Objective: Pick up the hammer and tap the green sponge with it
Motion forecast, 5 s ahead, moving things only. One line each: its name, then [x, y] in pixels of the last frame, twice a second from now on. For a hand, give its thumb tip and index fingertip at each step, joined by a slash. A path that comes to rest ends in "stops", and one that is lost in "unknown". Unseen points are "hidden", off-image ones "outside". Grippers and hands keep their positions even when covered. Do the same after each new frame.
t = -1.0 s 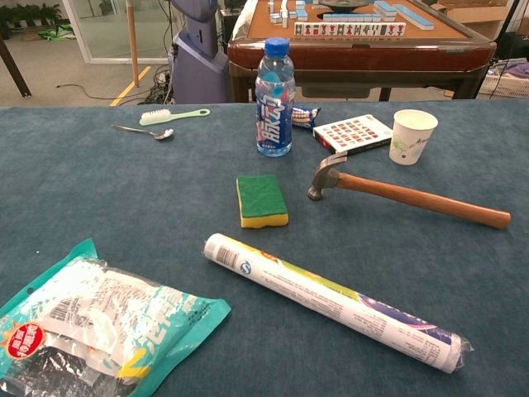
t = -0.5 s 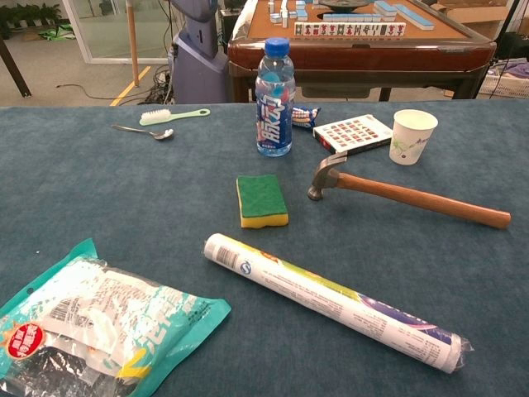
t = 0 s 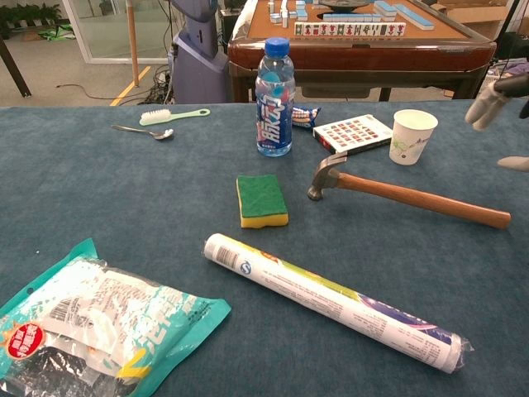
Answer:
wooden-handled claw hammer: [403, 194] [403, 194] [403, 194] [403, 194] [403, 194] [403, 194] [401, 186] [401, 165] [390, 147] [373, 134] [353, 122]
five-fingered robot hand: [498, 163]/[468, 121] [417, 181]/[397, 149] [393, 192]/[374, 161] [374, 198]/[358, 171] [367, 196]/[356, 176] [368, 192]/[358, 177] [369, 187]/[358, 175] [369, 172]/[356, 165] [360, 154]/[345, 146] [341, 140]/[325, 132] [322, 130]/[306, 121]

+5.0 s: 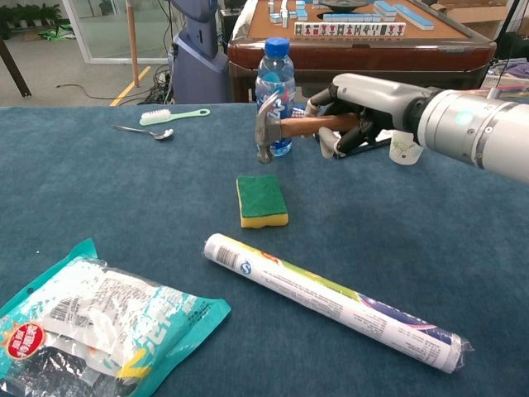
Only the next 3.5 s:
wooden-handled claw hammer: [353, 122] [345, 151] [336, 135] [345, 136] [346, 108] [376, 144] [373, 176] [379, 211]
five-fingered robot hand: [322, 130]/[306, 121] [309, 164]/[295, 155] [300, 145]/[285, 136] [309, 145]/[294, 136] [312, 116]/[296, 106] [341, 151]/[326, 141] [335, 178]/[312, 131] [422, 136]/[396, 68]

